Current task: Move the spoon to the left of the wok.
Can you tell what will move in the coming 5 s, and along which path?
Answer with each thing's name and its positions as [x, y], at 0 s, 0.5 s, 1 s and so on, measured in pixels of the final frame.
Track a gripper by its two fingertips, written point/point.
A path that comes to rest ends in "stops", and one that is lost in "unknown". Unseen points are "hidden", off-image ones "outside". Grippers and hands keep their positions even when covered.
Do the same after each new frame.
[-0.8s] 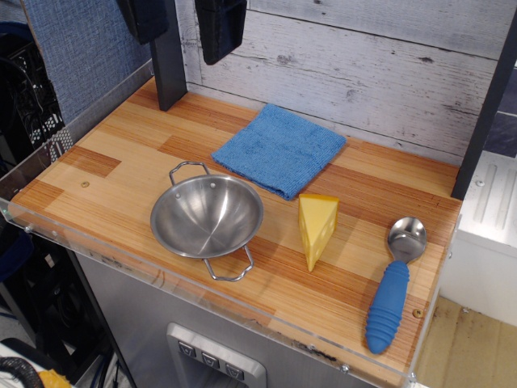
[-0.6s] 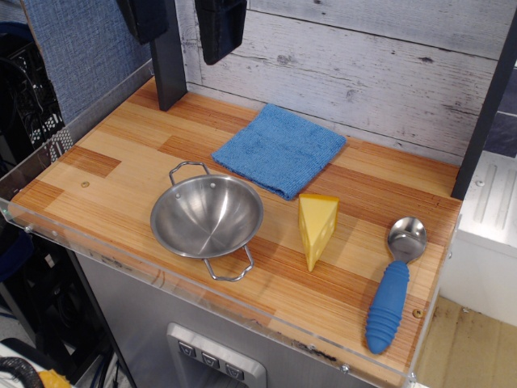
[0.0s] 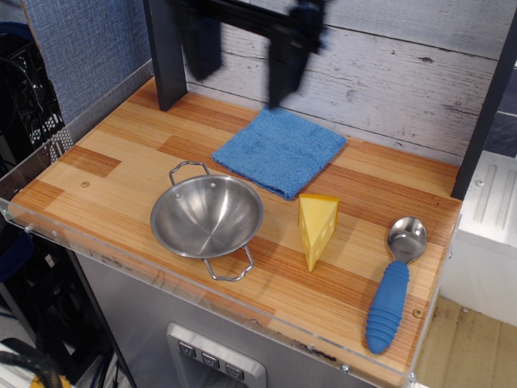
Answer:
blue-handled spoon: [394, 285] [394, 285] [394, 285] [389, 281] [384, 276] [378, 271] [368, 241] [336, 192] [219, 128] [137, 137] [101, 155]
black robot gripper: [206, 76]/[279, 103] [305, 182]/[385, 226] [355, 259]/[427, 302] [355, 270]/[415, 306] [355, 280]/[403, 309] [355, 291]/[391, 313] [349, 264]/[376, 280] [317, 215]/[339, 226] [194, 153]/[214, 161] [111, 159]/[130, 167] [78, 177]/[97, 186]

